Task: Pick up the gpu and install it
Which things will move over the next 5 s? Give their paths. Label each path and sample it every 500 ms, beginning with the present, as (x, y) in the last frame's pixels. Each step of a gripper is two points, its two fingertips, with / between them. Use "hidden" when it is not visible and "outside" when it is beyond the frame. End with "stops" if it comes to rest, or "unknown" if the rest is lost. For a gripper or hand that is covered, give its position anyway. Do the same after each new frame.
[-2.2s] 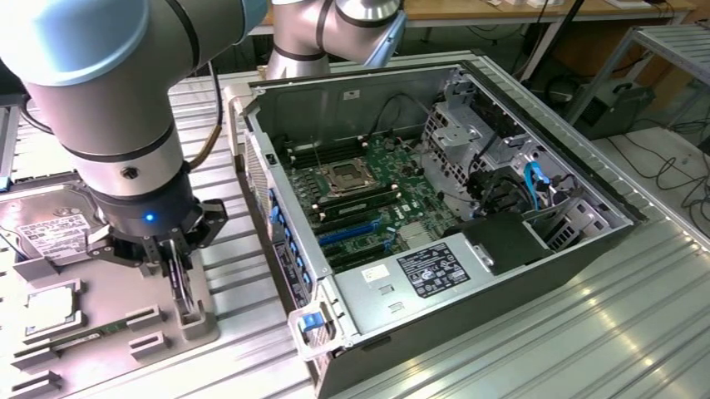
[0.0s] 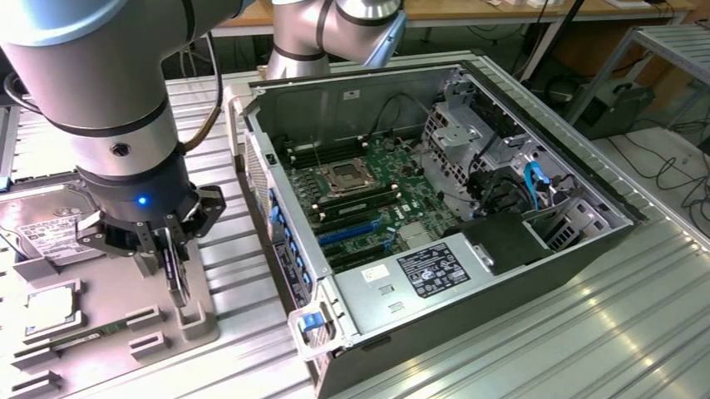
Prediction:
graphics card: (174, 262) (173, 260) (171, 255) (169, 250) (167, 246) (166, 243) (165, 240) (164, 237) (162, 233) (160, 229) (158, 224)
gripper: (183, 257)/(167, 261) (182, 254)/(166, 259) (181, 251)/(164, 256) (179, 247)/(162, 251) (178, 242)/(161, 247) (177, 239)/(159, 244) (176, 236)/(158, 241) (175, 234)/(157, 239) (174, 230)/(155, 235) (172, 226)/(153, 230) (170, 222)/(152, 227)

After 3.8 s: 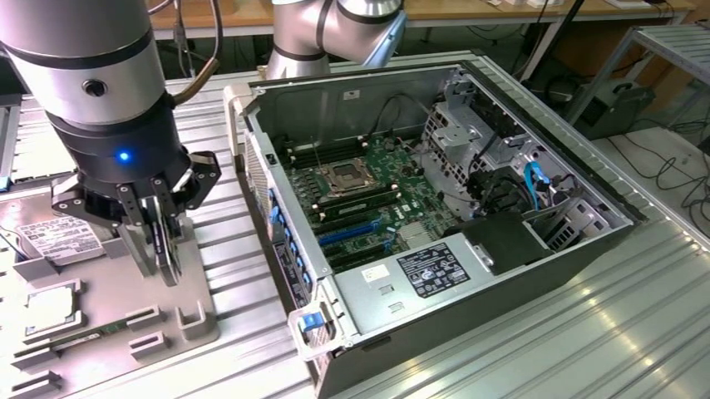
graphics card: (163, 235) (161, 230) (159, 226) (158, 222) (156, 218) (155, 212) (153, 207) (151, 202) (149, 196) (146, 190) (144, 184)
gripper: (174, 232)/(156, 237) (172, 227)/(154, 232) (171, 224)/(152, 228) (170, 221)/(151, 225) (169, 217)/(150, 222) (167, 213)/(148, 217) (166, 209)/(147, 213) (164, 203)/(144, 208) (163, 200)/(143, 204) (162, 195)/(141, 200) (160, 188)/(138, 193)

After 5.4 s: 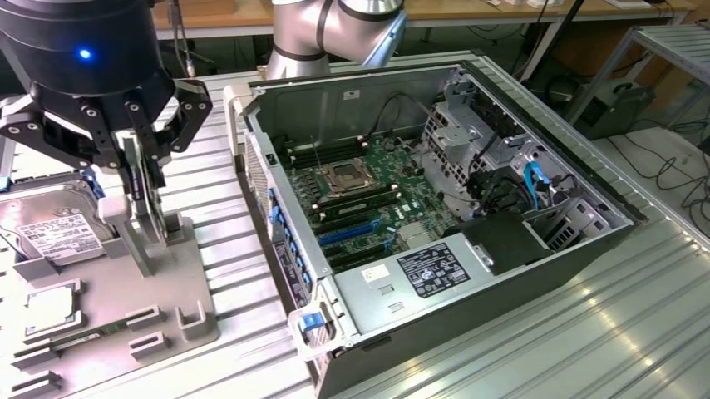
graphics card: (142, 180) (140, 175) (139, 170) (137, 165) (135, 161) (134, 156) (132, 151) (130, 145) stops
gripper: (158, 183)/(136, 187) (157, 179)/(135, 183) (155, 174)/(133, 179) (154, 171)/(132, 175) (152, 166)/(130, 170) (151, 161)/(128, 165) (149, 154)/(126, 158) (147, 149)/(124, 152) stops

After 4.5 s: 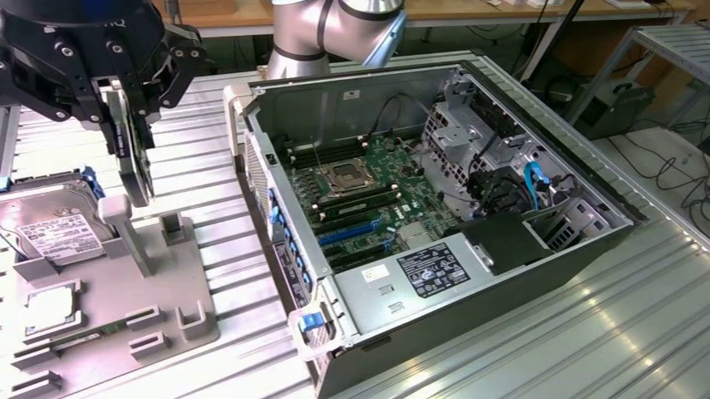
graphics card: (129, 141) (131, 140) (133, 140) (135, 139) (136, 139) (139, 138) (142, 137) (147, 136) (151, 136) (155, 135) (159, 134)
gripper: (146, 144)/(122, 148) (148, 143)/(124, 147) (150, 143)/(126, 147) (152, 143)/(129, 146) (154, 142)/(130, 146) (155, 142)/(132, 146) (159, 141)/(136, 145) (163, 141)/(140, 145) (166, 140)/(143, 144) (169, 140)/(146, 143) (173, 139)/(151, 143)

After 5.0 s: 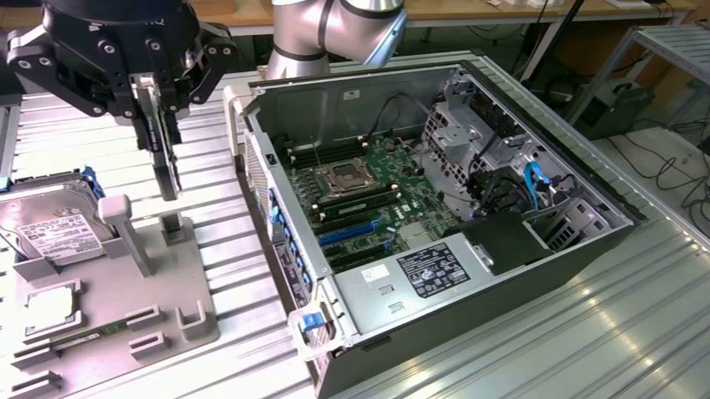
graphics card: (159, 134) (164, 134) (170, 133) (175, 132) (179, 132) (182, 131) (185, 130) (187, 130) stops
gripper: (173, 139)/(151, 143) (178, 138)/(156, 142) (182, 138)/(160, 141) (186, 137)/(164, 141) (189, 136)/(167, 140) (192, 136)/(171, 140) (194, 136)/(173, 139) (196, 135)/(175, 139) stops

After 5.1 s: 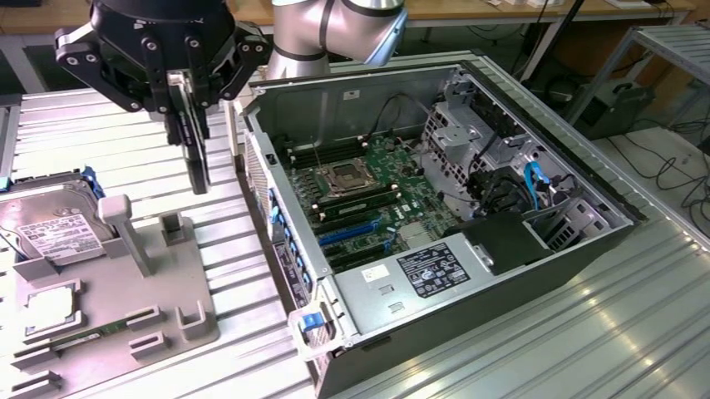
graphics card: (193, 129) (195, 129) (197, 129) (199, 128) (205, 127) (214, 126) (221, 125) (227, 124) (233, 123) (238, 123) (241, 122)
gripper: (201, 135)/(180, 138) (203, 134)/(182, 138) (205, 134)/(183, 137) (206, 134)/(185, 137) (211, 133)/(190, 136) (219, 132)/(199, 135) (227, 130)/(207, 134) (231, 130)/(211, 133) (235, 129)/(216, 132) (240, 128)/(220, 132) (242, 128)/(223, 131)

